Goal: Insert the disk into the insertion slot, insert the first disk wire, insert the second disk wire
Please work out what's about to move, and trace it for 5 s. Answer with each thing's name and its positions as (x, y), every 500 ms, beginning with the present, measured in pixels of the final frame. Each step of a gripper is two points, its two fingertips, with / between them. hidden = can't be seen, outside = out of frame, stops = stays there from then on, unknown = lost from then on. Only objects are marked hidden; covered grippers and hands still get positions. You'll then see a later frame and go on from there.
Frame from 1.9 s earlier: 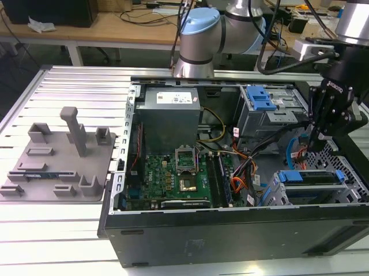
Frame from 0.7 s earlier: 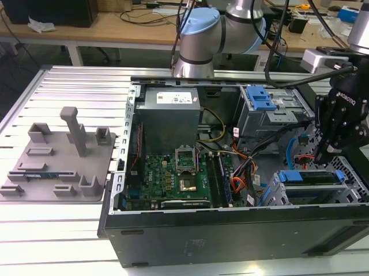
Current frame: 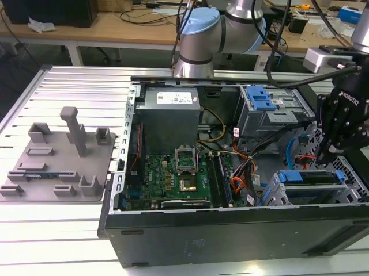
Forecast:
gripper: (324, 157)/(326, 160) (328, 157)/(331, 159) (332, 164)/(335, 167) (330, 161)/(332, 164) (330, 161)/(332, 164) (329, 162)/(331, 165) stops

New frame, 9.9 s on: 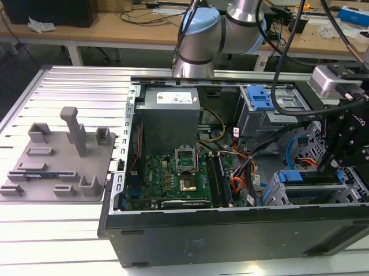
gripper: (326, 168)/(328, 171) (326, 168)/(328, 172) (326, 169)/(328, 172) (326, 171)/(328, 175) (325, 167)/(331, 177) (330, 158)/(339, 171) (332, 156)/(341, 169) stops

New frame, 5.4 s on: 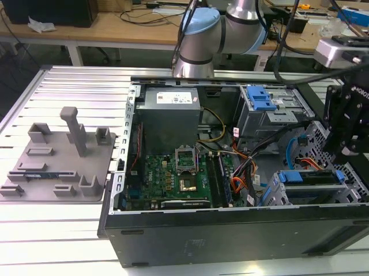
gripper: (330, 151)/(339, 162) (333, 139)/(343, 150) (325, 137)/(335, 147) (313, 134)/(322, 143) (299, 130)/(307, 139) (300, 129)/(308, 137) (299, 130)/(307, 138) (301, 131)/(309, 139) (301, 133)/(309, 141) (300, 136)/(305, 141) (300, 138)/(306, 143)

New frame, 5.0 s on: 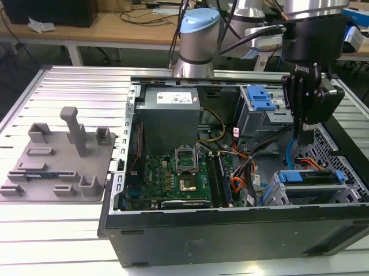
gripper: (300, 138)/(306, 143) (302, 140)/(304, 142) (302, 140)/(304, 142) (306, 141)/(308, 142) (303, 141)/(305, 143) (305, 142)/(307, 143) (309, 142)/(311, 144) (308, 141)/(310, 143) (304, 139)/(306, 141) stops

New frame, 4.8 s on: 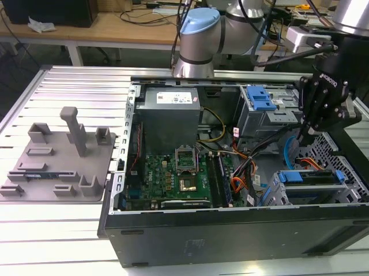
blue SATA data cable: (292, 147) (293, 147) (295, 149) (298, 152) (300, 154) (300, 155) (300, 155) (300, 156) stops
gripper: (303, 140)/(305, 142) (306, 140)/(308, 143) (309, 144)/(311, 146) (314, 151)/(316, 153) (319, 157)/(320, 160) (319, 159)/(321, 162) (319, 159)/(320, 162) (319, 161)/(320, 164) (319, 163)/(320, 166) stops

